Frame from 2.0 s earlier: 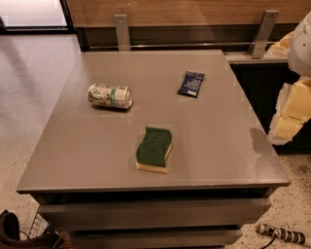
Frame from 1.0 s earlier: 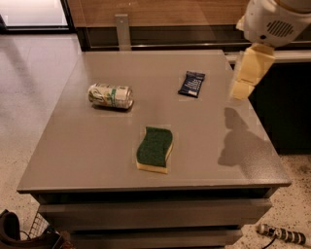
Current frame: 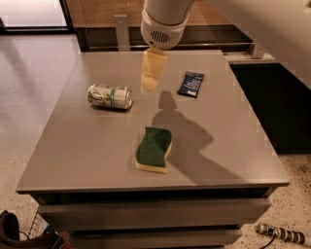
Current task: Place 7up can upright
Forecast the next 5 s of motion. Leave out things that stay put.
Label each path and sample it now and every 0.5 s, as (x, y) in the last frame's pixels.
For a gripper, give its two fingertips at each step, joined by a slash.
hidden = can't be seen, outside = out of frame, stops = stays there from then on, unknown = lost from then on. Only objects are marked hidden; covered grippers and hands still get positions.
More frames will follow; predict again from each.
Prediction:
robot gripper: (147, 93)/(155, 38) (135, 97)/(143, 42) (125, 99)/(131, 46) (114, 103)/(119, 51) (101, 111)/(106, 58) (104, 112)/(111, 61) (108, 114)/(116, 64) (106, 115)/(114, 65) (102, 117)/(110, 67) (103, 113)/(110, 74) (105, 110)/(111, 82)

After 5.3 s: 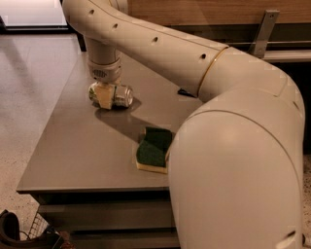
7up can: (111, 95) (111, 90) (114, 79) (118, 68) (120, 69) (119, 73) (112, 77) (107, 80) (103, 84) (101, 87) (104, 89)
robot gripper: (106, 107)/(111, 87) (106, 103)/(111, 83) (109, 92)/(114, 72) (111, 81)/(117, 62) (111, 80)/(118, 62) (109, 82)/(115, 64) (101, 84)/(107, 67) (95, 87)/(103, 70) (91, 90)/(99, 73) (89, 93)/(97, 76) (91, 95)/(99, 79)

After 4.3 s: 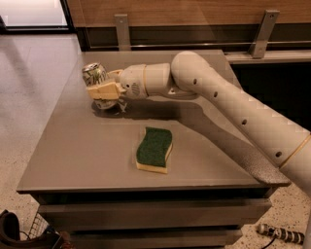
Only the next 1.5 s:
7up can: (101, 86) (103, 89) (107, 87) (108, 89)
robot gripper: (89, 92)/(97, 75) (90, 94)/(98, 78) (94, 94)/(102, 77) (95, 95)/(104, 78)

